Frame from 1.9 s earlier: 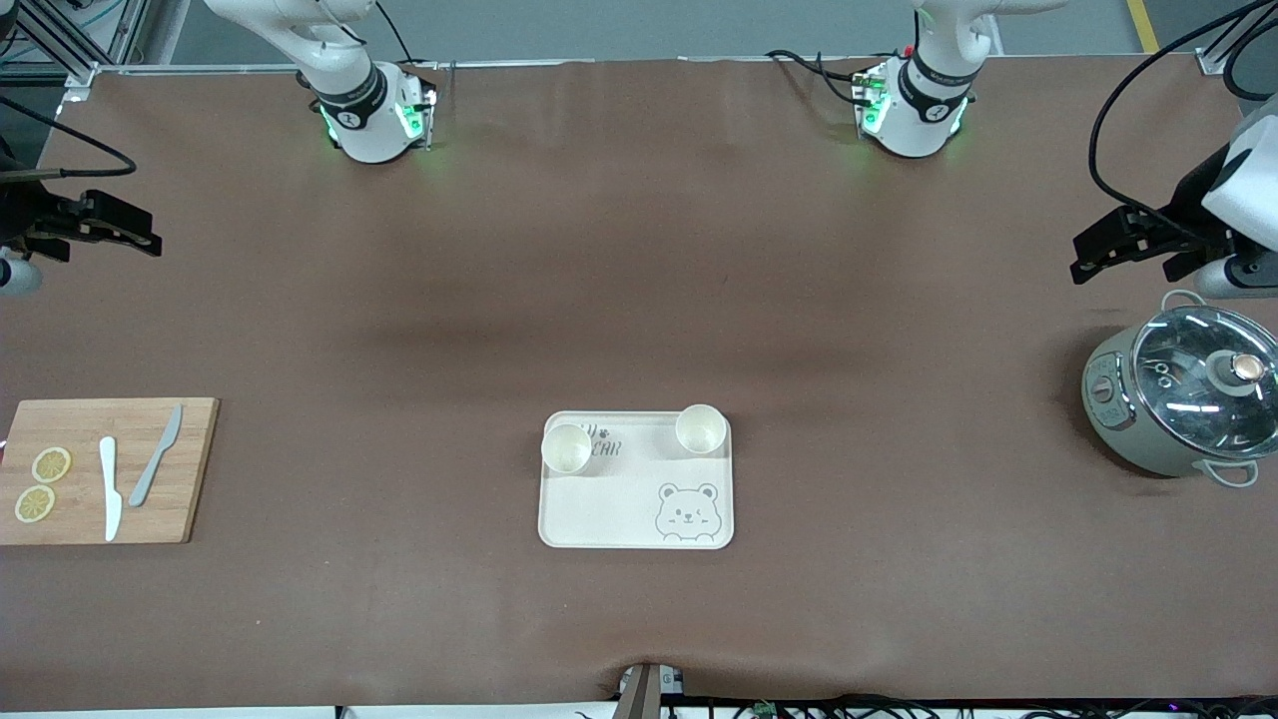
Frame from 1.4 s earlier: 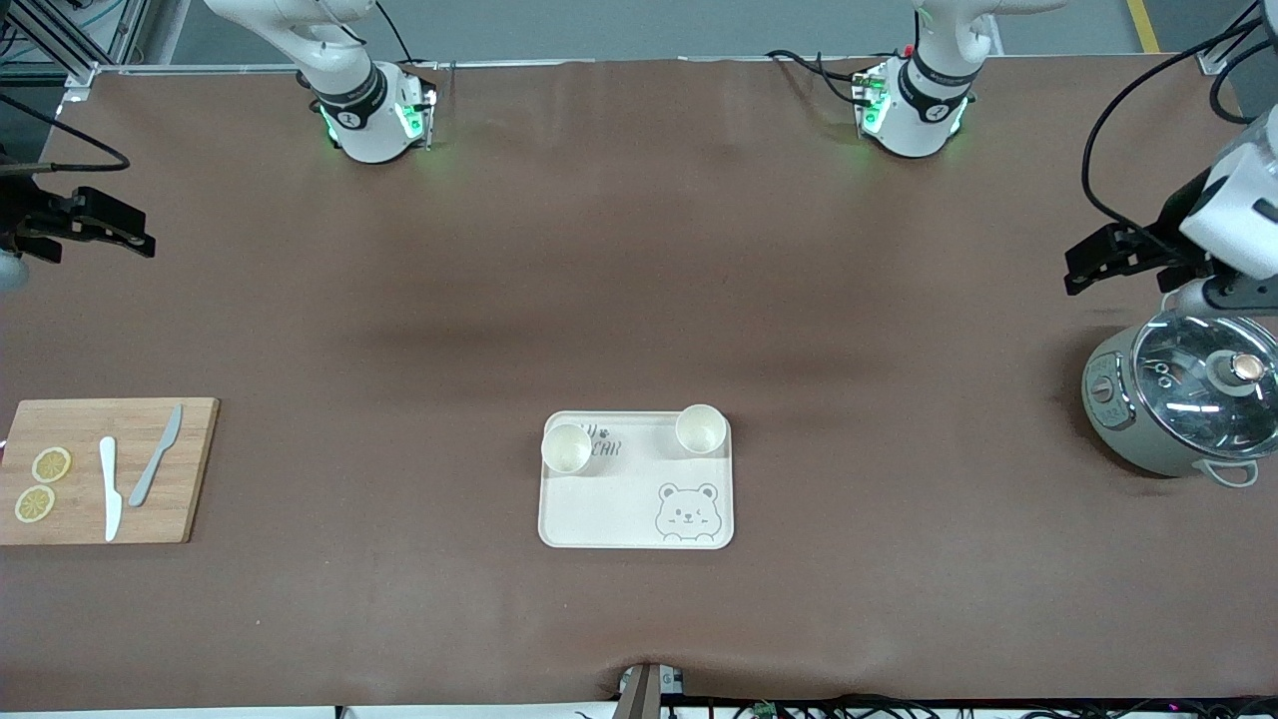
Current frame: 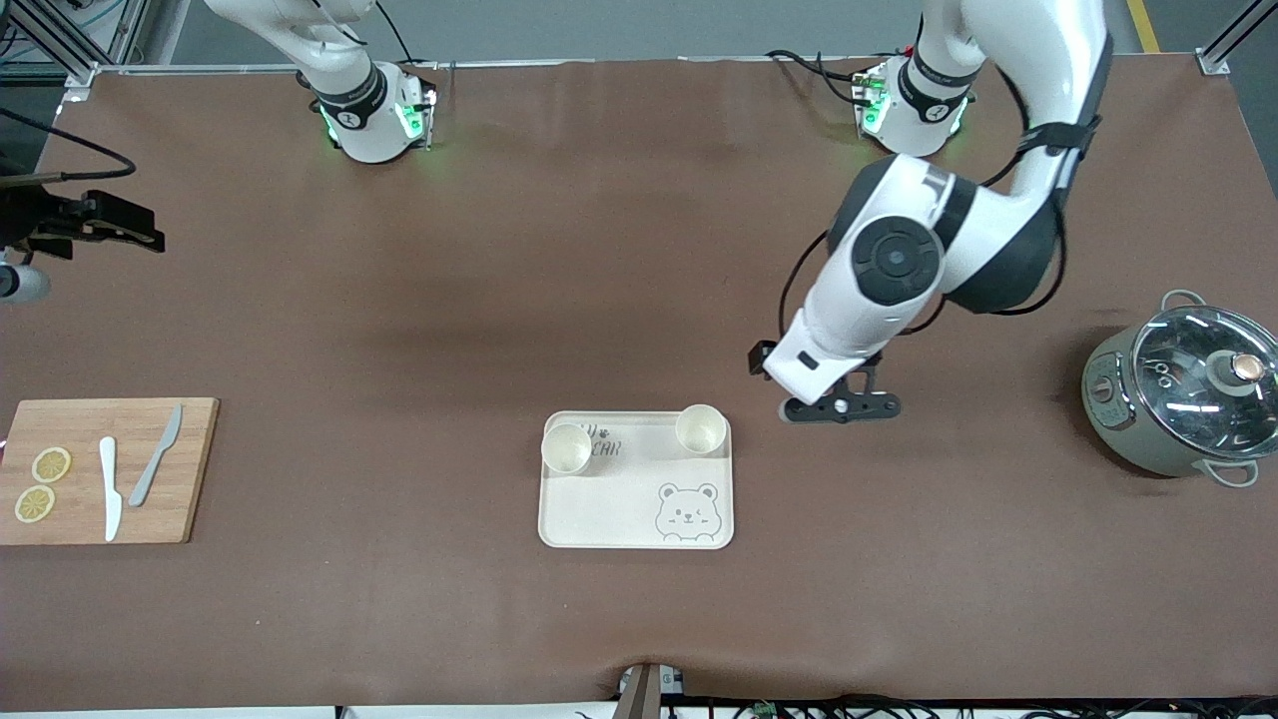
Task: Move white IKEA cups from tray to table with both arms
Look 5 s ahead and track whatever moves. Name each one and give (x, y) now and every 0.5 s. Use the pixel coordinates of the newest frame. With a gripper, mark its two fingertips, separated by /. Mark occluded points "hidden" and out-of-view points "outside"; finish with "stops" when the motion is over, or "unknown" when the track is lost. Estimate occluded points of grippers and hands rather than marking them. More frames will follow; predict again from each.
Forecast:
white cup: (701, 427) (701, 427) (701, 429) (701, 436) (701, 441) (702, 441) (722, 443) (808, 426) (874, 409) (923, 392) (940, 372)
robot's left gripper: (769, 372)/(835, 368) (691, 398)/(747, 385) (697, 408)/(734, 397) (695, 413)/(734, 399) (701, 420)/(742, 404) (707, 426)/(728, 418) (740, 438)/(742, 437) (834, 418)/(836, 418) (907, 402)/(908, 401) (937, 382)/(938, 381) (958, 364)/(960, 364)
robot's right gripper: (76, 251)/(160, 243) (62, 269)/(147, 262) (48, 266)/(135, 259) (27, 286)/(116, 279) (47, 302)/(132, 296) (132, 399)/(204, 393) (280, 436)/(338, 444) (406, 460)/(460, 479) (500, 442)/(548, 461) (543, 459)/(561, 467) (539, 451)/(567, 464)

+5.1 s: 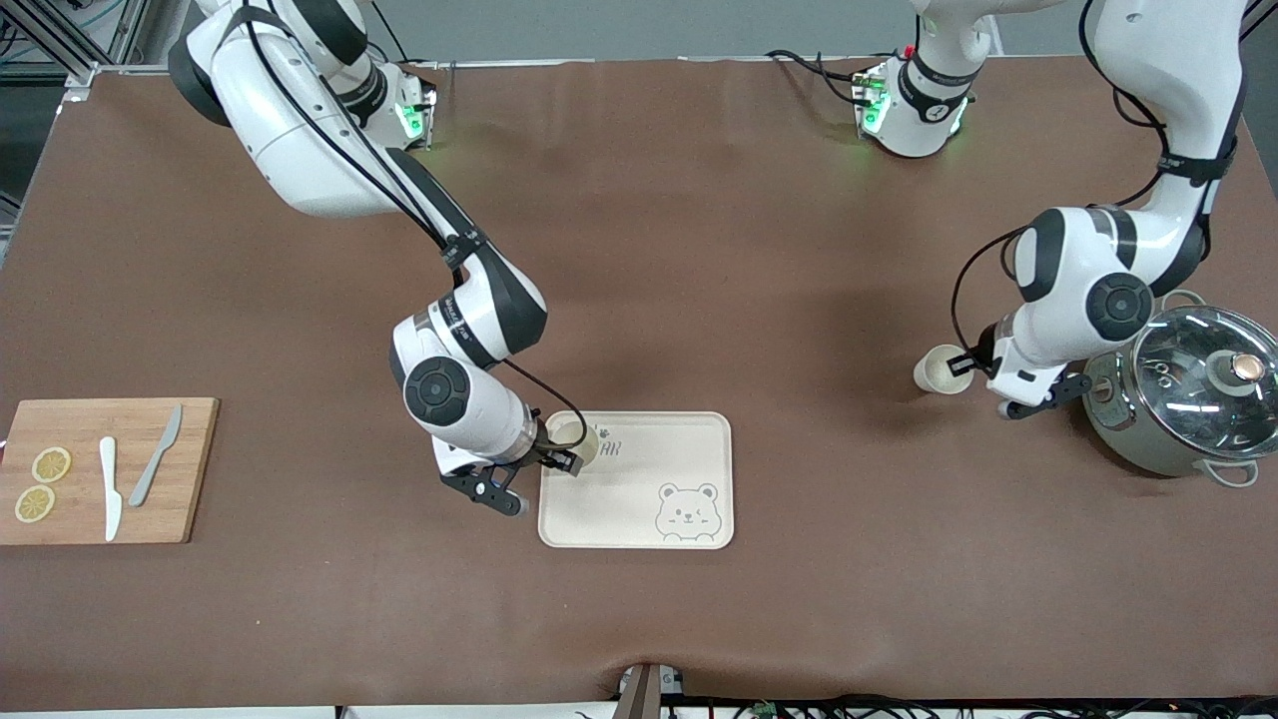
white cup: (573, 441) (573, 442) (573, 443) (515, 446) (402, 420) (333, 389) (313, 362) (306, 350) stops
robot's left gripper: (966, 362)/(967, 362) (967, 359)/(970, 358) (951, 360)/(988, 346) (985, 336)/(1042, 315) (1026, 323)/(1093, 301) (1094, 285)/(1169, 260) (1107, 240)/(1187, 214) (1102, 198)/(1189, 178) (1115, 187)/(1202, 173) (1103, 205)/(1189, 193) (1087, 204)/(1174, 193)
robot's right gripper: (540, 451)/(569, 464) (530, 435)/(567, 451) (549, 435)/(566, 443) (503, 437)/(504, 438) (370, 417)/(371, 418) (306, 389)/(307, 389) (289, 364)/(290, 364) (281, 352)/(282, 352) (261, 359)/(296, 353) (218, 397)/(278, 385) (159, 410)/(232, 391)

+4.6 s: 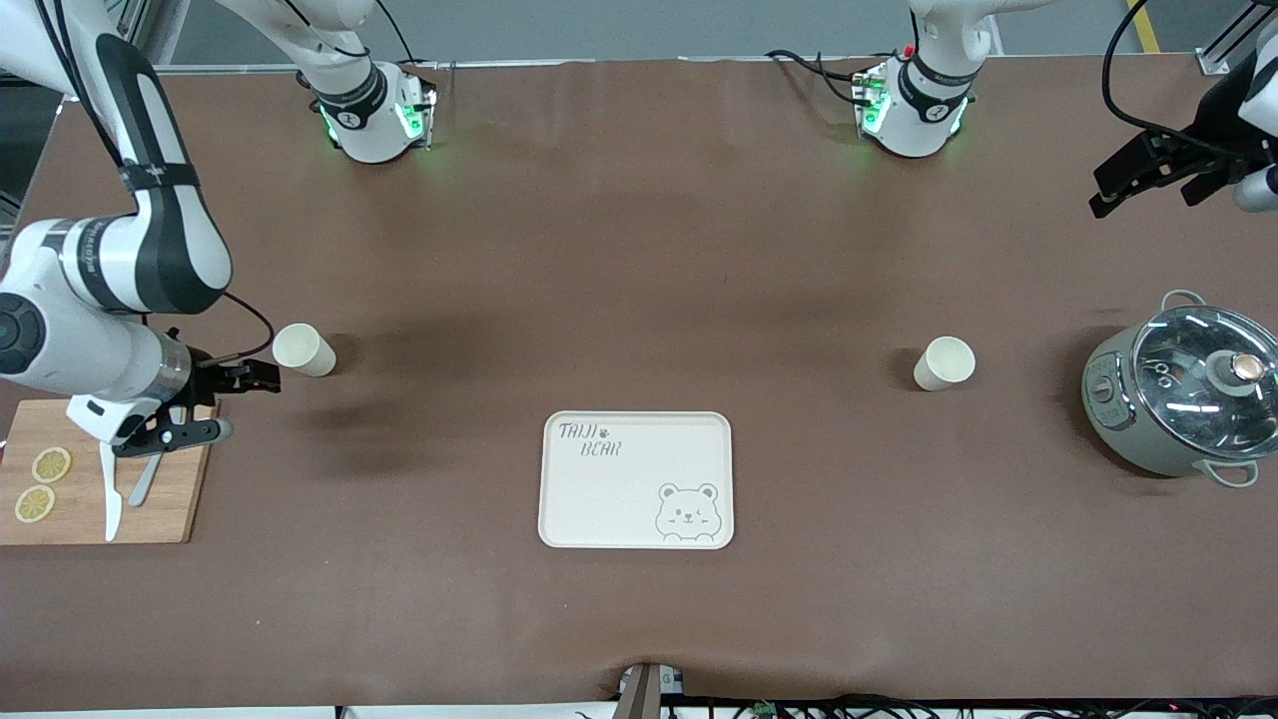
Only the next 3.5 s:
robot's left gripper: (1100, 205)/(1186, 193) (1087, 203)/(1173, 193) (1085, 203)/(1172, 193) (1073, 206)/(1159, 197) (1062, 206)/(1149, 198) (1044, 203)/(1131, 197) (1047, 203)/(1134, 197) (1080, 204)/(1167, 194)
robot's right gripper: (215, 400)/(275, 386) (146, 408)/(222, 389) (97, 329)/(178, 309) (60, 255)/(145, 240) (80, 226)/(160, 218) (30, 235)/(110, 235) (37, 232)/(118, 232) (49, 225)/(134, 224)

